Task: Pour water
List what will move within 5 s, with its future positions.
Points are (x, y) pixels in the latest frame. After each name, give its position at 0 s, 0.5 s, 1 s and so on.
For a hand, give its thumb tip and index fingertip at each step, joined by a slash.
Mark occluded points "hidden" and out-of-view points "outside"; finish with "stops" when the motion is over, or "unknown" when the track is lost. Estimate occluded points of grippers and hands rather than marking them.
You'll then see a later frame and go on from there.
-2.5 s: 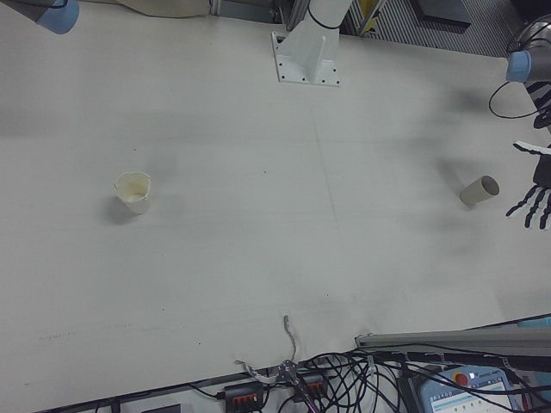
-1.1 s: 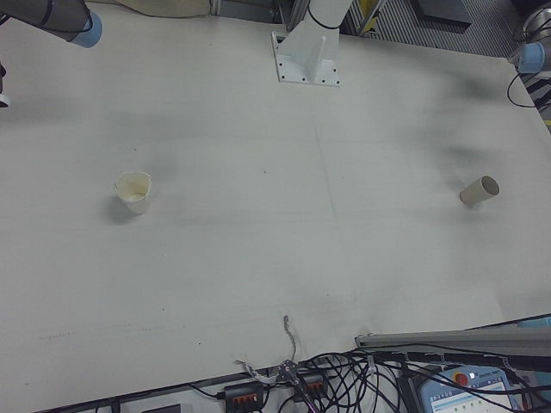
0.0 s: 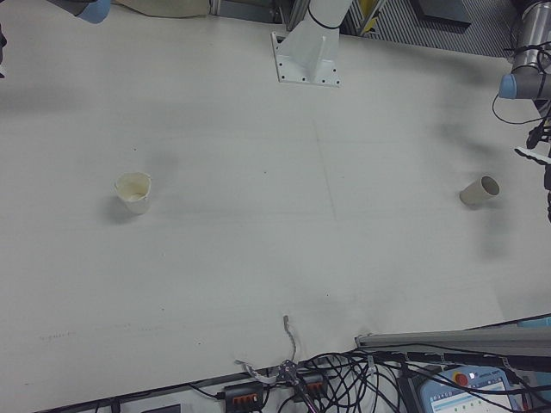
right robot hand: (515, 149)/(549, 217) (514, 151)/(549, 218) (507, 151)/(543, 216) (497, 152)/(531, 213) (484, 159)/(507, 212) (479, 160)/(496, 210) (474, 160)/(486, 209) (462, 164)/(472, 211) (458, 167)/(468, 212) (458, 170)/(468, 205) (457, 174)/(469, 197)

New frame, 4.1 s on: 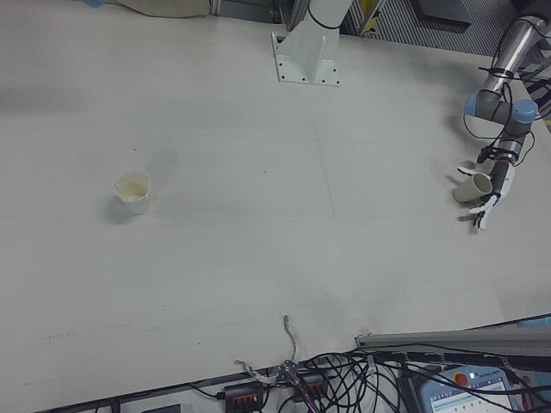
grey-beige cylindrical cup: (472, 188) (472, 188) (473, 188) (475, 187) (480, 183) (492, 177) (499, 176) (503, 177) (507, 179) (509, 179) (512, 178)
left robot hand: outside outside outside outside outside (114, 122)/(63, 200) (117, 128)/(69, 200) (122, 137)/(79, 200) (128, 147)/(89, 200) (141, 154)/(107, 205) (155, 162)/(126, 211)
right robot hand: (458, 168)/(467, 213) (458, 171)/(468, 204) (457, 174)/(469, 196) (459, 174)/(472, 192) (464, 172)/(478, 188) (475, 169)/(490, 183) (482, 169)/(497, 182) (486, 171)/(502, 184) (489, 173)/(506, 186) (492, 172)/(509, 185) (494, 172)/(512, 185)

